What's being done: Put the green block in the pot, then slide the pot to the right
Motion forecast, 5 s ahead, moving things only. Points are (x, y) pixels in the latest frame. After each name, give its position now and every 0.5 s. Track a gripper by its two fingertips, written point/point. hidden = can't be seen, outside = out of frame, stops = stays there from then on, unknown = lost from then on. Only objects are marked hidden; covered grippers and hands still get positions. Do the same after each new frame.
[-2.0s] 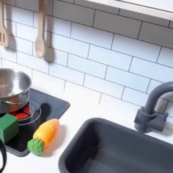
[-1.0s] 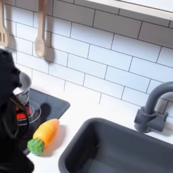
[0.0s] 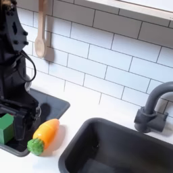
green block: (6, 129) (6, 129) (6, 129) (6, 129) (6, 129) (6, 129) (6, 129) (5, 129) (3, 130) (1, 129) (0, 116)
black robot gripper: (0, 130)/(19, 139) (0, 121)/(15, 130) (0, 111)/(11, 120) (0, 110)/(11, 119) (0, 115)/(14, 124) (0, 121)/(16, 129) (0, 129)/(14, 139) (0, 134)/(13, 144) (0, 136)/(10, 144) (0, 135)/(8, 142) (0, 121)/(6, 127)

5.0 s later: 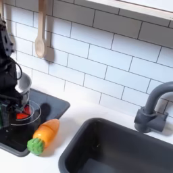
green block: (0, 116) hidden hidden hidden hidden (5, 91) (6, 91) (6, 92) (7, 94) (12, 98) (20, 103)
silver metal pot: (5, 91) (5, 91) (5, 91) (5, 91) (5, 91) (5, 91) (5, 91) (6, 91) (7, 94) (11, 97) (18, 102)
black robot gripper: (0, 121)/(6, 127) (0, 93)/(3, 98) (0, 74)/(0, 79) (0, 72)/(0, 77) (0, 71)/(2, 77) (0, 73)/(9, 79) (0, 80)/(12, 86) (0, 86)/(17, 93) (0, 92)/(19, 99) (4, 98)/(24, 104) (12, 103)/(31, 109)

